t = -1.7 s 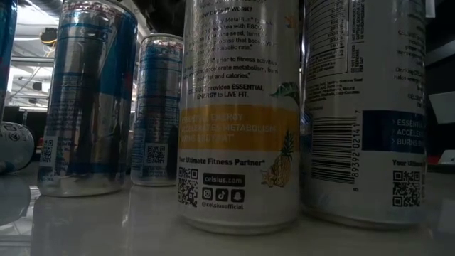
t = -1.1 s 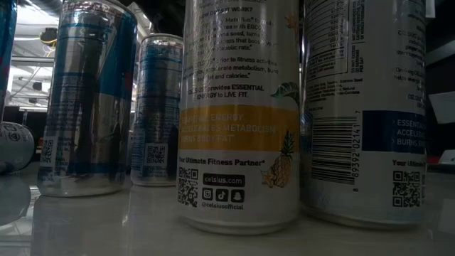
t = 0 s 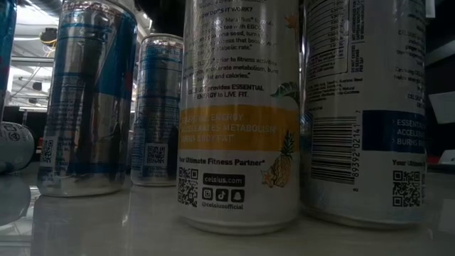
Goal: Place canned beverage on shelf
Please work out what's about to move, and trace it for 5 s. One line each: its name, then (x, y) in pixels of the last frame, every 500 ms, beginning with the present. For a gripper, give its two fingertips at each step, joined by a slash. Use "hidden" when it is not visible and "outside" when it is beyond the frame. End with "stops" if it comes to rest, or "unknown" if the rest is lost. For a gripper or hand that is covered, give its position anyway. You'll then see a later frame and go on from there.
robot's right gripper: (252, 59)/(235, 70) (248, 76)/(231, 86) (242, 75)/(230, 83) (244, 63)/(233, 71) (242, 22)/(233, 32) (249, 40)/(246, 46) (258, 61)/(256, 66) (261, 77)/(259, 80) (260, 87)/(258, 89) (261, 91)/(260, 93) (261, 91)/(260, 93)

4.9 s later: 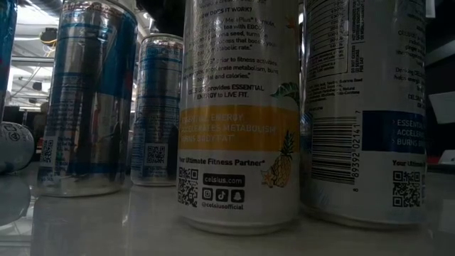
robot's left gripper: (209, 54)/(209, 54) (209, 54)/(209, 54) (209, 54)/(209, 54) (209, 54)/(209, 54) (210, 53)/(211, 52) (211, 53)/(215, 46) stops
robot's right gripper: (261, 91)/(260, 93) (261, 89)/(259, 92) (259, 67)/(258, 71) (263, 46)/(255, 58) (257, 36)/(245, 47) (294, 6)/(275, 23) outside/(318, 10) (369, 22)/(324, 43) (372, 48)/(325, 64) (373, 59)/(325, 73) (366, 59)/(324, 71)

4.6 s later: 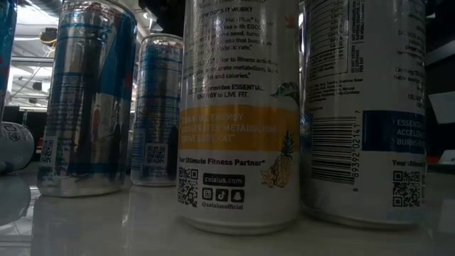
robot's right gripper: (370, 58)/(323, 72) (364, 59)/(326, 71) (349, 63)/(317, 72) (324, 68)/(304, 76) (297, 73)/(300, 81) (302, 75)/(305, 83) (302, 75)/(305, 82) (302, 74)/(305, 82) (300, 71)/(305, 82) (302, 63)/(302, 74) (329, 44)/(293, 52)

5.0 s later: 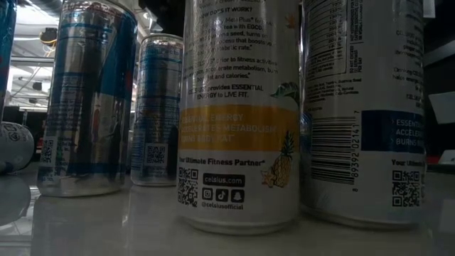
robot's left gripper: (211, 53)/(215, 46) (211, 53)/(215, 46) (211, 53)/(215, 46) (211, 53)/(215, 46) (210, 50)/(215, 44) (192, 30)/(194, 23) (185, 40)/(185, 30) (185, 45)/(185, 35) stops
robot's right gripper: (329, 44)/(293, 52) (323, 59)/(289, 70) (320, 72)/(286, 80) (328, 86)/(292, 93) (322, 86)/(287, 91) (316, 90)/(293, 94) (303, 78)/(284, 84) (270, 44)/(266, 51) (275, 69)/(274, 74) (271, 89)/(270, 92) (270, 89)/(269, 92)

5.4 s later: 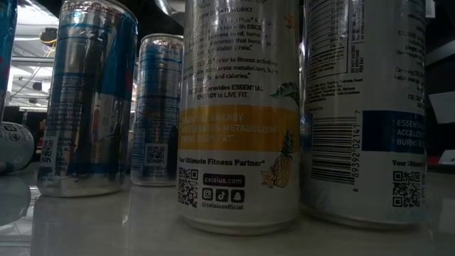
robot's left gripper: (186, 44)/(186, 33) (186, 44)/(186, 33) (186, 44)/(186, 33) (186, 44)/(187, 34) (210, 39)/(213, 29) (215, 51)/(219, 43) (215, 52)/(219, 43) (215, 52)/(219, 43) (216, 50)/(219, 41) (217, 43)/(220, 33) (220, 33)/(224, 21)
robot's right gripper: (270, 90)/(269, 92) (271, 90)/(269, 93) (276, 78)/(274, 83) (292, 42)/(287, 56) (286, 63)/(287, 72) (276, 88)/(278, 96) (273, 95)/(277, 101) (268, 92)/(273, 98) (269, 93)/(274, 98) (276, 57)/(274, 79) (282, 33)/(271, 64)

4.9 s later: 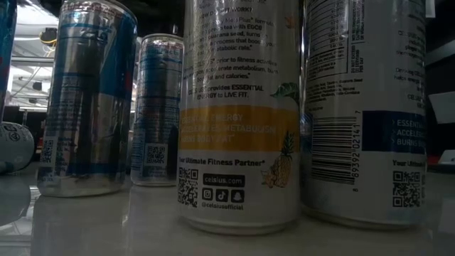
robot's left gripper: (216, 44)/(220, 32) (224, 13)/(229, 0) (223, 19)/outside (220, 48)/(225, 12) (207, 62)/(209, 23) (202, 64)/(213, 18) (183, 77)/(206, 39) (172, 108)/(207, 77) (162, 135)/(200, 112) (157, 149)/(193, 134) (160, 163)/(195, 151)
robot's right gripper: (280, 36)/(271, 66) (282, 34)/(271, 64) (281, 35)/(271, 64) (266, 23)/(257, 46) (254, 37)/(244, 53) (255, 58)/(245, 72) (259, 64)/(248, 76) stops

